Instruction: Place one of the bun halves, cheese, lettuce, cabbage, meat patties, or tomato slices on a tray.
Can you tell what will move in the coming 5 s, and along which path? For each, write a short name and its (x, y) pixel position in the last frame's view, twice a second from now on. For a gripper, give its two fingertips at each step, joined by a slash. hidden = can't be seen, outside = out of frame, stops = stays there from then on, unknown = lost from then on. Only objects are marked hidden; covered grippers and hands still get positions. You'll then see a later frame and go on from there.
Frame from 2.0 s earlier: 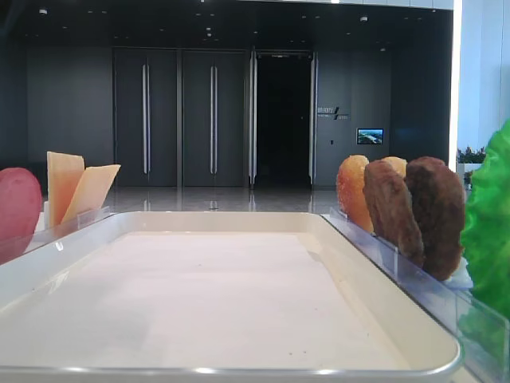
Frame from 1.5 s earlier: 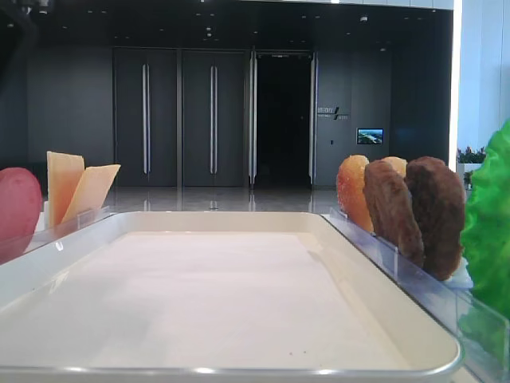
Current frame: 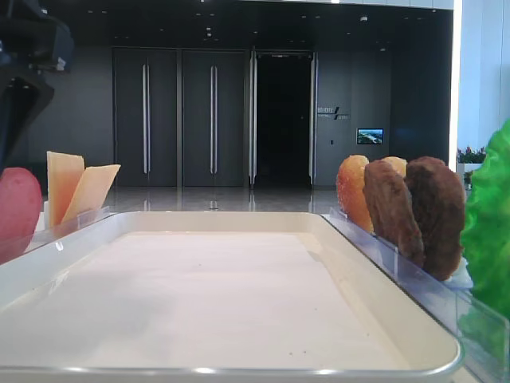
bun half with pale cut face: hidden hidden hidden hidden hidden hidden (8, 83) (115, 51) (178, 54) (172, 139) (197, 201)
black robot gripper: outside outside outside outside outside outside (0, 16)/(0, 32) outside (171, 5)/(127, 22) (160, 86)/(115, 102) (185, 150)/(147, 169)

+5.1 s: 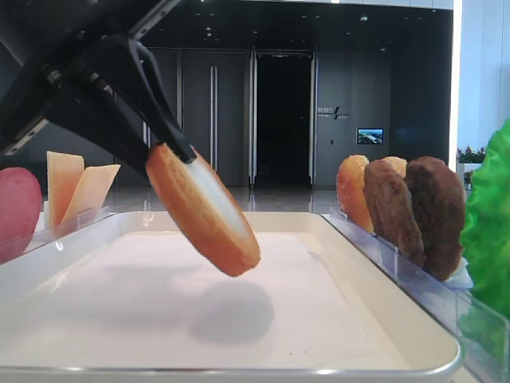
bun half with pale cut face: (203, 209) (204, 217) (206, 224) (208, 249) (207, 249) (205, 251) (197, 253) (184, 264) (176, 276) (170, 302) (170, 302)
black robot gripper: (190, 159)/(154, 179) (192, 168)/(157, 189) (193, 177)/(160, 199) (194, 201)/(163, 223) (194, 201)/(163, 223) (193, 202)/(159, 229) (202, 195)/(141, 241) (198, 201)/(114, 258) (198, 202)/(91, 271) (180, 215)/(53, 285) (205, 173)/(94, 235)

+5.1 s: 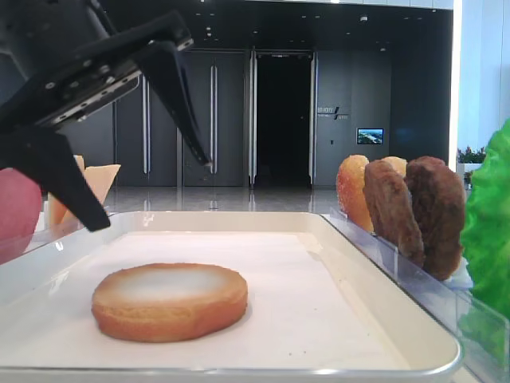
black robot gripper: (209, 166)/(100, 227) (171, 133)/(72, 174) (134, 100)/(44, 121) (90, 79)/(17, 88) (58, 75)/(0, 84) outside outside outside outside outside outside

